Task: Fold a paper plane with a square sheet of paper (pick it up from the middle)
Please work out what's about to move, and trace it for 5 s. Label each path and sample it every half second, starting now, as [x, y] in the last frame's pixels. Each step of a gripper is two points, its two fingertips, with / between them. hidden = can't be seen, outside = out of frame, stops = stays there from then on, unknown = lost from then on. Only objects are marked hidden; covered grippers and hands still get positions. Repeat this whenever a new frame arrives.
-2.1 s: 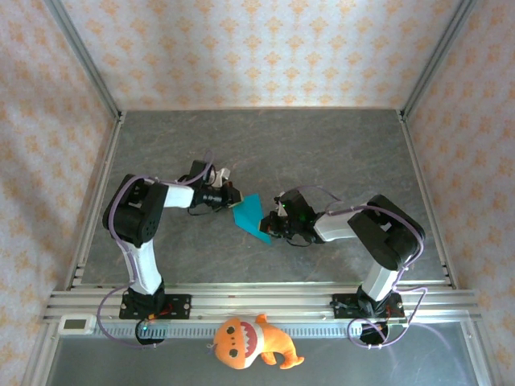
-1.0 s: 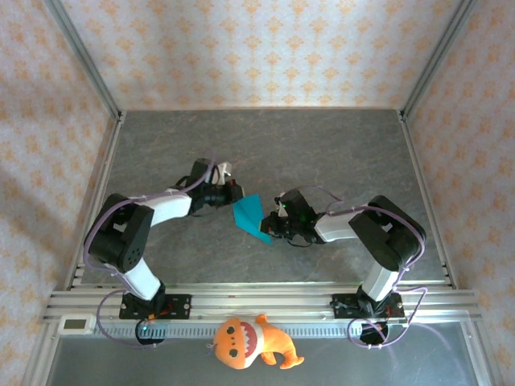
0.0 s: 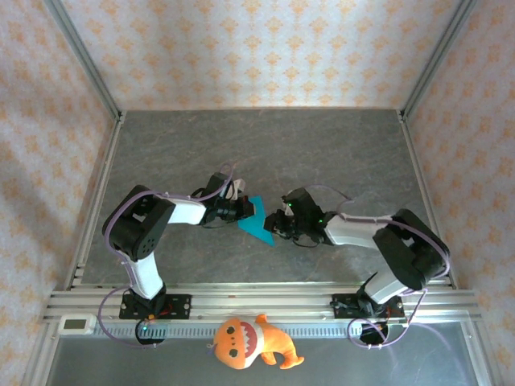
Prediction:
blue folded paper: [253, 217] [253, 217] [253, 217] [254, 217] [254, 217] [254, 217] [267, 202] [288, 177] [279, 193] [270, 205] [268, 208]
robot's left gripper: [254, 212]/[254, 212] [254, 212]/[254, 212] [254, 211]/[254, 211] [254, 212]/[254, 211] [255, 211]/[255, 211] [255, 211]/[255, 211] [247, 199]/[253, 197] [218, 186]/[225, 182] [202, 190]/[208, 185] [201, 192]/[208, 186] [206, 198]/[213, 192]
robot's right gripper: [264, 227]/[268, 229] [270, 237]/[276, 242] [270, 242]/[276, 246] [269, 242]/[276, 246] [268, 235]/[274, 240] [267, 231]/[269, 232] [276, 224]/[276, 224] [297, 200]/[298, 200] [284, 219]/[284, 219] [253, 224]/[268, 217] [268, 213]/[271, 214]

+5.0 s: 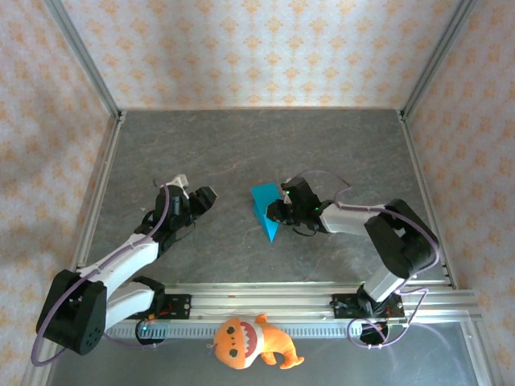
blue folded paper: [268, 208] [270, 214] [277, 224] [277, 224] [275, 224] [274, 224] [274, 223] [274, 224] [274, 224] [278, 223] [279, 224]
robot's left gripper: [206, 198]/[213, 192] [213, 203]/[219, 198] [244, 203]/[245, 202] [273, 204]/[273, 204] [271, 212]/[271, 212] [266, 216]/[266, 216] [266, 216]/[267, 216] [266, 216]/[267, 216] [266, 214]/[267, 214] [273, 210]/[273, 210] [272, 220]/[272, 220]
robot's right gripper: [268, 214]/[271, 214] [269, 221]/[271, 223] [268, 215]/[271, 219] [289, 212]/[295, 218] [286, 214]/[294, 222] [282, 219]/[289, 226] [277, 214]/[284, 218] [279, 215]/[283, 217] [282, 219]/[282, 219] [288, 219]/[288, 219] [289, 222]/[289, 222]

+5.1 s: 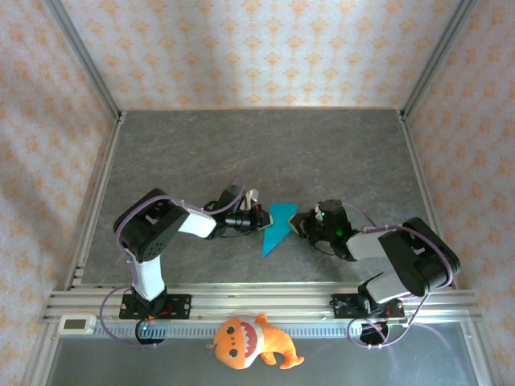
blue folded paper: [279, 224] [279, 224] [280, 224] [281, 224] [280, 218] [281, 216] stops
robot's left gripper: [272, 222]/[272, 222] [272, 223]/[272, 223] [272, 223]/[272, 223] [267, 217]/[272, 215] [268, 213]/[276, 214] [276, 230]/[286, 237] [273, 232]/[279, 236] [272, 232]/[277, 236] stops
robot's right gripper: [289, 222]/[289, 222] [287, 214]/[290, 217] [286, 216]/[286, 217] [288, 219]/[289, 219] [290, 211]/[290, 211] stops

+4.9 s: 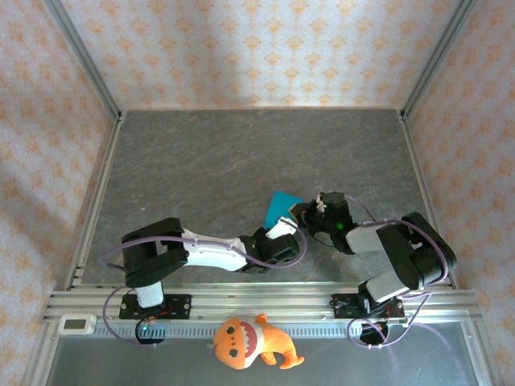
robot's right gripper: [290, 211]/[290, 211] [290, 211]/[290, 212] [288, 203]/[291, 209] [302, 195]/[307, 204] [292, 201]/[299, 211] [284, 209]/[289, 215] [286, 213]/[286, 214] [286, 213]/[286, 214] [287, 208]/[293, 214] [311, 195]/[318, 202] [308, 197]/[315, 203]

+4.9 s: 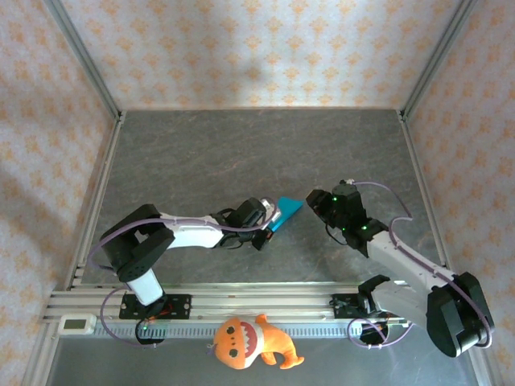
robot's left gripper: [271, 234]/[271, 234] [273, 237]/[273, 237] [281, 236]/[281, 236] [285, 234]/[285, 234] [286, 232]/[286, 232] [286, 230]/[286, 230] stops
robot's right gripper: [310, 197]/[316, 203] [307, 198]/[313, 205] [307, 205]/[312, 210] [299, 217]/[300, 218] [291, 216]/[291, 217] [291, 213]/[291, 213] stops

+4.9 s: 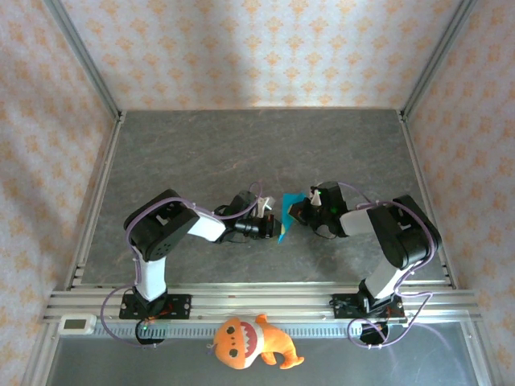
robot's left gripper: [282, 231]/[283, 231] [281, 232]/[281, 232] [281, 233]/[281, 233] [272, 230]/[278, 229] [288, 222]/[288, 222] [292, 226]/[292, 226] [288, 230]/[288, 230] [281, 237]/[281, 237] [273, 245]/[273, 245] [288, 226]/[288, 226] [292, 223]/[292, 223]

